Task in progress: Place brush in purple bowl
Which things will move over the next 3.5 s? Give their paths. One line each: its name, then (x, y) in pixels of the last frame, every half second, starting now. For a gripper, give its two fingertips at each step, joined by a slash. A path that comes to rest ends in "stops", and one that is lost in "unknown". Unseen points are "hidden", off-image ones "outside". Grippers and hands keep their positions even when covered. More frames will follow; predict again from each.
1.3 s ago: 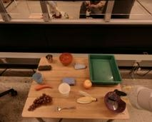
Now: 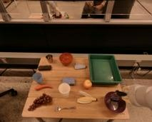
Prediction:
dark-handled brush: (114, 100) (115, 101) (115, 103) (114, 103) (112, 101) stops
robot's right gripper: (125, 93)/(125, 91) (124, 93)/(124, 92) (126, 94)/(126, 93) (124, 94)/(124, 93) (120, 93)/(120, 91) (119, 92)/(118, 91) (119, 93)/(119, 91) (121, 100)/(119, 85)

